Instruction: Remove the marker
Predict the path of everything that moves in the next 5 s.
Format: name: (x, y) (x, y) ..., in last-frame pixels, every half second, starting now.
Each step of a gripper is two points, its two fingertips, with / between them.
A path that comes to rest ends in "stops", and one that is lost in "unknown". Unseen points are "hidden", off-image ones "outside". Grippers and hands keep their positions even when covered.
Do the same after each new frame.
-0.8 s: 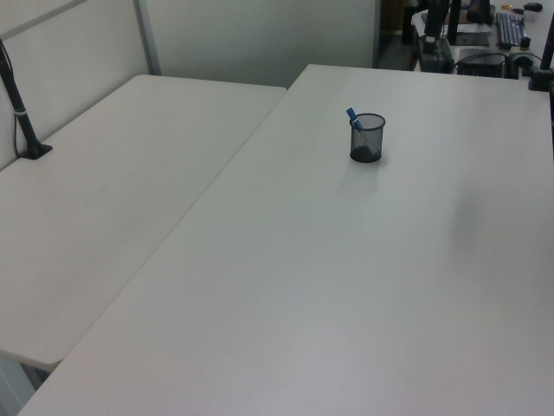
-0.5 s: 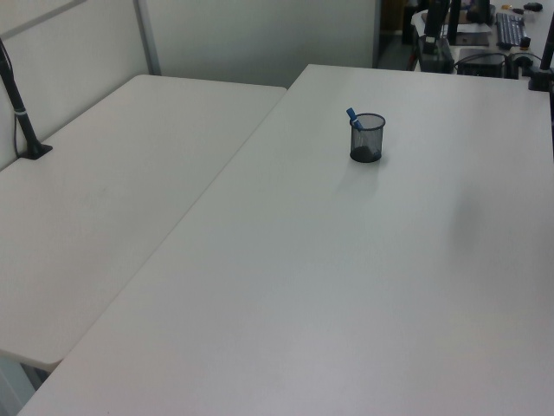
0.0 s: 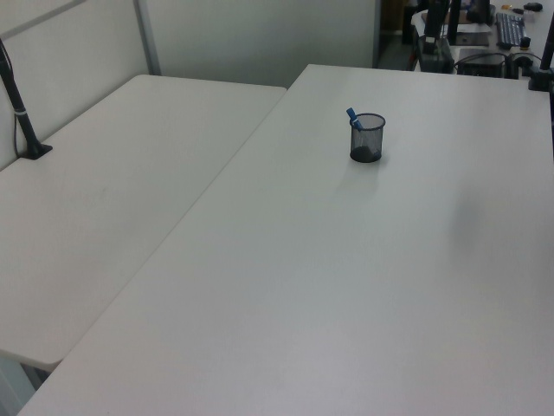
blue and white marker: (363, 133) (363, 133) (363, 133) (363, 133) (363, 133) (365, 131) (369, 101) (378, 128) (385, 162) (380, 181) (377, 186)
gripper: (434, 39)/(428, 54) (435, 38)/(434, 54) (400, 52)/(394, 70) (372, 82)/(359, 99) (361, 106)/(350, 119) (355, 115)/(352, 118) (356, 85)/(353, 88) (378, 79)/(375, 81) (369, 149)/(367, 152) (362, 173)/(360, 177) (357, 177)/(350, 188)

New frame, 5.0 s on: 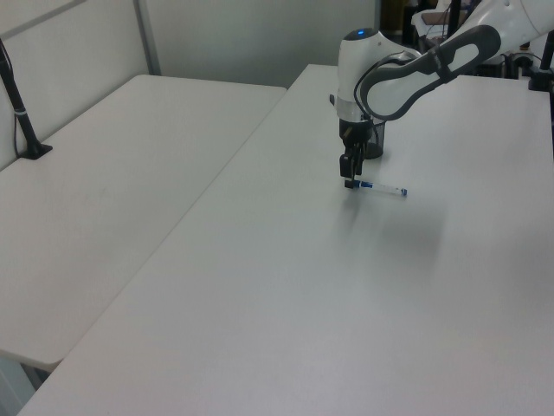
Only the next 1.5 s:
gripper: (357, 177)/(350, 188) (370, 110)/(356, 126) (428, 50)/(411, 63) (435, 49)/(423, 63)

